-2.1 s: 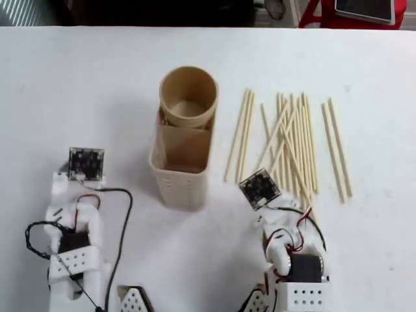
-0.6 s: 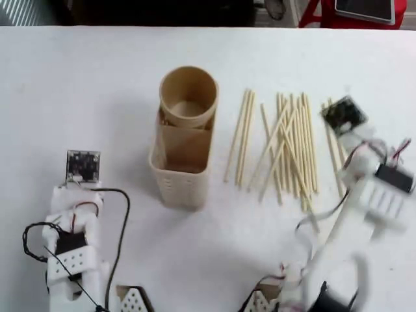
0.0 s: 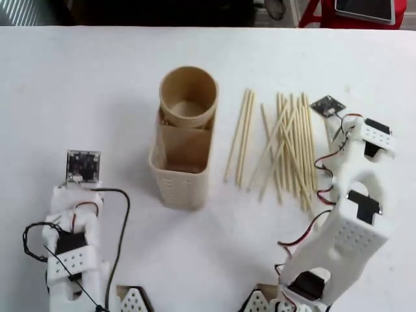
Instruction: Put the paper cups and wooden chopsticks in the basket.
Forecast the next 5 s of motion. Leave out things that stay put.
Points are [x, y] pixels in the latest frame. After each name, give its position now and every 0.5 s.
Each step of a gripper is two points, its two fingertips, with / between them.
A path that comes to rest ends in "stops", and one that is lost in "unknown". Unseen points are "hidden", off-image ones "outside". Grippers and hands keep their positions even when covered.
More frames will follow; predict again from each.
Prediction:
wooden chopstick: [340, 148] [335, 147] [336, 147] [336, 147] [336, 147] [336, 152] [353, 125] [324, 81] [170, 75] [164, 111] [163, 134]
right gripper: [336, 173]/[350, 166] [343, 168]/[347, 166] [370, 147]/[374, 145] [353, 164]/[366, 158] [344, 173]/[357, 166] [342, 174]/[348, 171] [360, 155]/[364, 153] [321, 125]/[326, 124] [181, 125]/[191, 122] [172, 116]/[191, 104] [230, 123]/[246, 114]

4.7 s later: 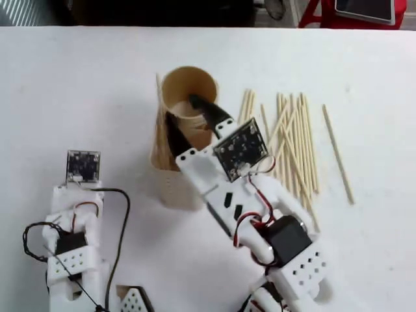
wooden chopstick: [162, 125] [164, 139] stops
wooden chopstick: [338, 153] [338, 153] [338, 153] [338, 153] [337, 153] [347, 150] [359, 146] [357, 136] [300, 104] [214, 81] [155, 73]
right gripper: [168, 112]/[190, 97] [271, 132]/[283, 126] [326, 163]/[347, 155] [332, 168]/[351, 160] [339, 173]/[355, 166] [350, 171]/[362, 166] [361, 168]/[369, 165] [358, 161]/[363, 159] [297, 139]/[305, 138] [219, 120]/[227, 117] [166, 108]/[177, 101]

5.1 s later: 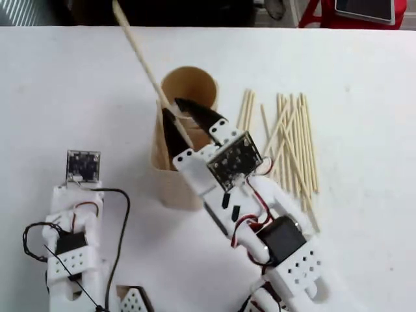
wooden chopstick: [154, 75] [168, 97] [183, 120] [197, 142] stops
right gripper: [164, 108]/[176, 99] [214, 129]/[227, 120] [265, 151]/[278, 142] [315, 172]/[328, 164] [315, 156]/[327, 149] [307, 148]/[319, 141] [301, 144]/[313, 138] [304, 146]/[315, 140] [309, 150]/[320, 145] [315, 155]/[325, 150] [310, 157]/[318, 154]

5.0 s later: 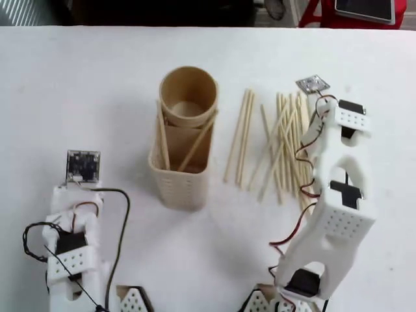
wooden chopstick: [311, 144] [311, 144] [315, 144] [318, 145] [324, 144] [333, 139] [323, 145] stops
wooden chopstick: [307, 141] [308, 142] [311, 142] [313, 143] [316, 144] stops
right gripper: [310, 157]/[318, 154] [308, 155]/[315, 153] [313, 158]/[318, 155] [319, 160]/[324, 158] [326, 161]/[331, 159] [334, 155]/[340, 153] [320, 153]/[329, 149] [325, 158]/[332, 155] [328, 159]/[335, 155] [329, 162]/[337, 159] [328, 168]/[336, 165]

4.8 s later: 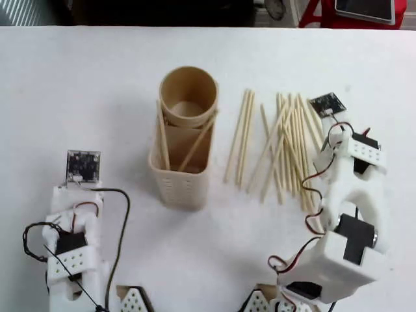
wooden chopstick: [325, 146] [329, 146] [333, 145] [333, 146] [329, 148] [326, 149] [324, 150] [324, 150] [326, 152] [328, 155] [330, 158]
wooden chopstick: [317, 141] [321, 145] [325, 149] [325, 150] [323, 151] [321, 151] [321, 151] [321, 151] [319, 153] [315, 156] [311, 159]
right gripper: [326, 168]/[335, 165] [331, 169]/[339, 166] [337, 169]/[343, 166] [337, 170]/[343, 167] [333, 171]/[339, 169] [329, 173]/[336, 170] [328, 174]/[334, 171] [328, 174]/[334, 171] [328, 172]/[333, 170] [325, 170]/[331, 168] [320, 169]/[325, 167]

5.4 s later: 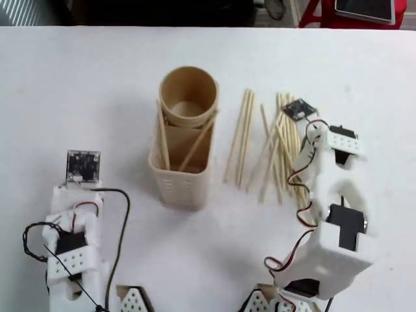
wooden chopstick: [330, 158] [330, 158] [330, 158] [330, 158] [330, 158] [330, 158] [328, 158] [326, 158] [324, 158] [328, 153] [317, 135]
right gripper: [304, 175]/[310, 172] [310, 175]/[315, 174] [310, 153]/[315, 151] [289, 144]/[294, 142] [274, 143]/[283, 139] [334, 175]/[347, 169] [330, 174]/[342, 168] [326, 172]/[336, 167] [324, 170]/[332, 166] [330, 165]/[334, 164] [319, 154]/[324, 152]

